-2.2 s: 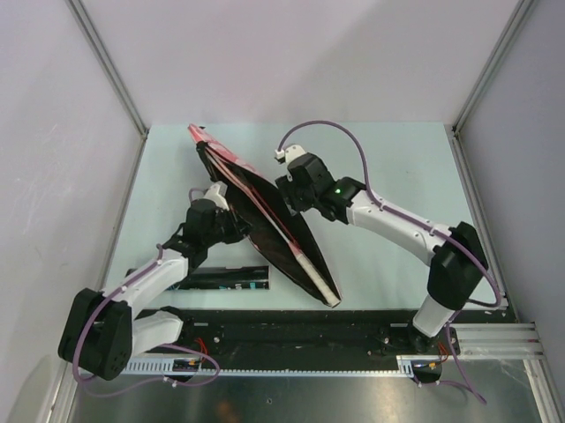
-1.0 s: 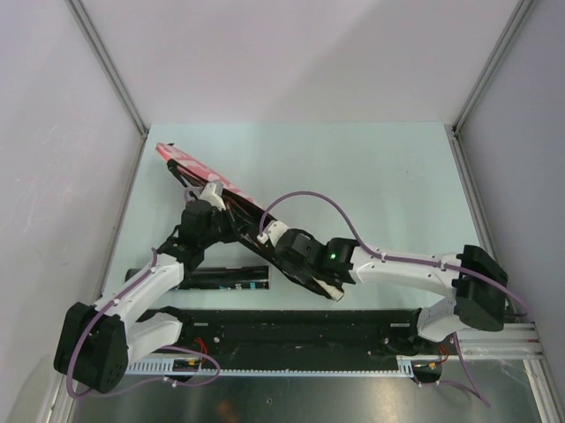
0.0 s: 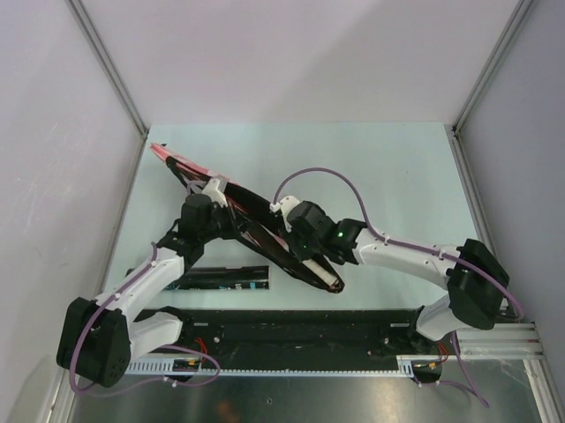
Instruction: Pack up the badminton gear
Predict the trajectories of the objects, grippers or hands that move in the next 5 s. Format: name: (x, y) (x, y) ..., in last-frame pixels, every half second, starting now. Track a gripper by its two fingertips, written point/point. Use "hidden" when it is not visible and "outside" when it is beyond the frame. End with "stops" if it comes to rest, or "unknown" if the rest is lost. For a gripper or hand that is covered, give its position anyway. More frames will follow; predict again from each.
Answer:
pink racket bag: (246, 219) (249, 219) (251, 219) (250, 217) (246, 213) (248, 210) (250, 216) (250, 222) (253, 228) (259, 234) (264, 240)
robot's left gripper: (252, 223)/(252, 223) (250, 226)/(250, 226) (257, 226)/(257, 226) (257, 224)/(257, 224) (257, 221)/(257, 221) (188, 198)/(204, 181) (181, 177)/(189, 150) (177, 178)/(187, 151) (181, 167)/(181, 167) (181, 178)/(182, 175) (182, 182)/(182, 180)
robot's right gripper: (291, 251)/(295, 248) (288, 254)/(292, 250) (270, 245)/(290, 222) (273, 236)/(288, 213) (259, 251)/(270, 234) (284, 234)/(284, 234) (288, 242)/(288, 242) (290, 245)/(290, 245) (279, 263)/(289, 241) (220, 185)/(235, 174) (203, 190)/(208, 191)

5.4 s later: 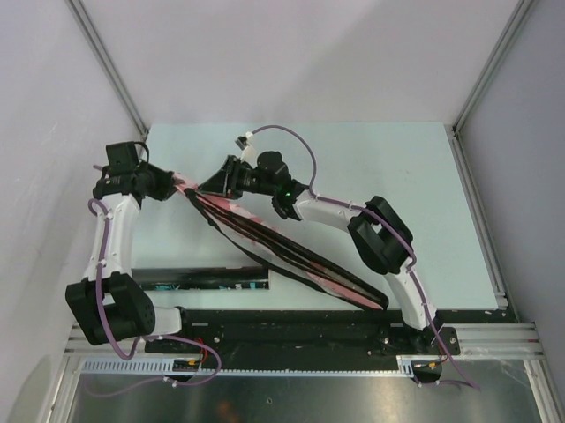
robot's right gripper: (198, 190)/(202, 192) (195, 190)/(198, 192) (201, 194)/(203, 195) (195, 200)/(196, 199) (191, 199)/(193, 198) (192, 200)/(192, 200) (211, 212)/(211, 212) (198, 211)/(200, 208) (202, 200)/(204, 198) (201, 198)/(202, 199) (193, 199)/(196, 199)

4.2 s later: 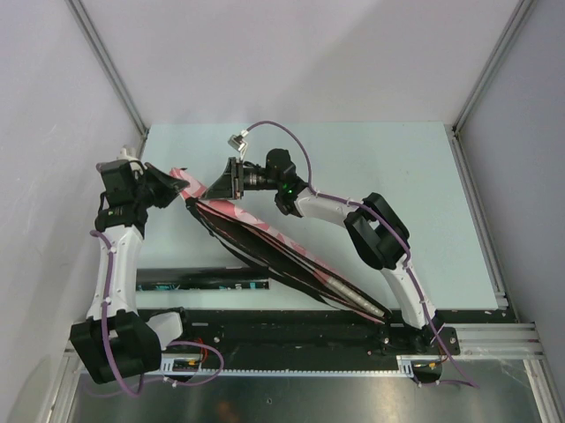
pink racket bag: (269, 247) (269, 248) (271, 247) (273, 245) (273, 245) (273, 244) (271, 244) (271, 247) (271, 250) (263, 242) (244, 221)
robot's left gripper: (187, 183)/(187, 182) (186, 185)/(186, 185) (186, 184)/(187, 184) (193, 180)/(193, 179) (193, 180)/(193, 179) (192, 180)/(192, 180) (189, 182)/(189, 182) (185, 185)/(185, 185) (184, 187)/(185, 186) (169, 186)/(169, 186) (147, 180)/(147, 179)
robot's right gripper: (203, 197)/(204, 197) (194, 198)/(198, 199) (194, 201)/(197, 198) (208, 200)/(209, 193) (208, 201)/(207, 191) (202, 203)/(201, 195) (199, 206)/(198, 199) (196, 206)/(196, 206) (217, 212)/(217, 212) (247, 211)/(247, 211) (318, 224)/(318, 224)

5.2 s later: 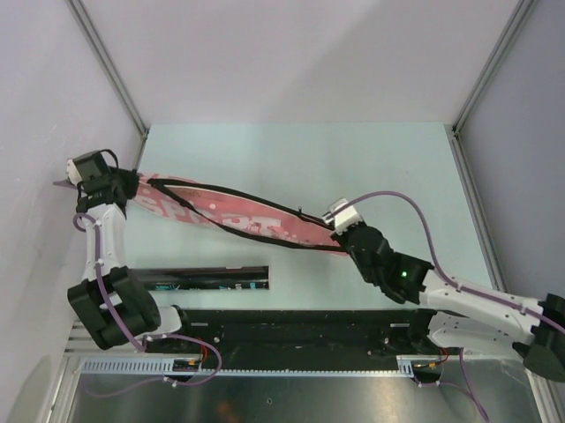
pink racket bag: (238, 214) (241, 213) (247, 215) (253, 218) (259, 217) (264, 218) stops
robot's left gripper: (138, 176)/(138, 175) (148, 170)/(148, 169) (155, 171)/(156, 171) (158, 174)/(159, 171) (210, 165)/(230, 169) (269, 194)/(278, 217) (277, 200)/(278, 202) (279, 193)/(286, 222) (287, 209)/(287, 209) stops
robot's right gripper: (345, 219)/(345, 219) (351, 222)/(351, 222) (320, 232)/(345, 219) (281, 225)/(291, 209) (291, 218)/(291, 218) (300, 219)/(300, 219) (303, 220)/(304, 218) (305, 217)/(305, 217) (309, 216)/(323, 202) (332, 227)/(345, 226) (331, 232)/(344, 233)

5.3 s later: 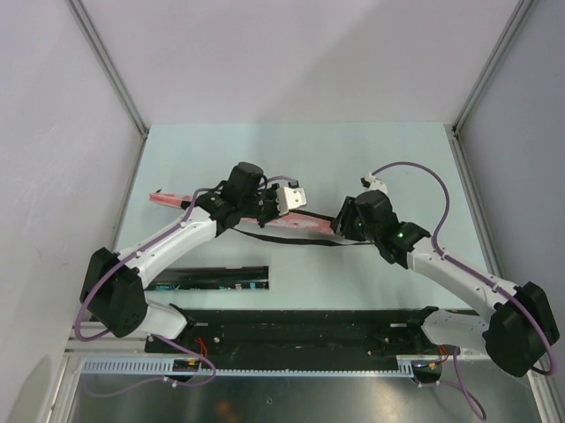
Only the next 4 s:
pink racket bag: (267, 218) (267, 217) (268, 216) (268, 214) (269, 214) (275, 203) (286, 201) (282, 224) (281, 224)
black shuttlecock tube: (198, 278) (198, 278) (198, 278) (198, 278) (198, 278) (198, 278) (198, 280) (196, 286) (195, 294)
robot's left gripper: (286, 211)/(286, 211) (286, 212)/(286, 212) (285, 212)/(285, 212) (286, 209)/(286, 209) (286, 209)/(286, 209) (295, 185)/(295, 185) (309, 180)/(314, 190) (295, 174)/(311, 197) (264, 164)/(284, 188)
robot's right gripper: (332, 224)/(342, 227) (333, 220)/(339, 221) (339, 224)/(339, 224) (366, 220)/(366, 220) (398, 232)/(398, 232) (402, 225)/(404, 226) (406, 222)/(416, 230) (377, 226)/(399, 234) (367, 211)/(394, 215)

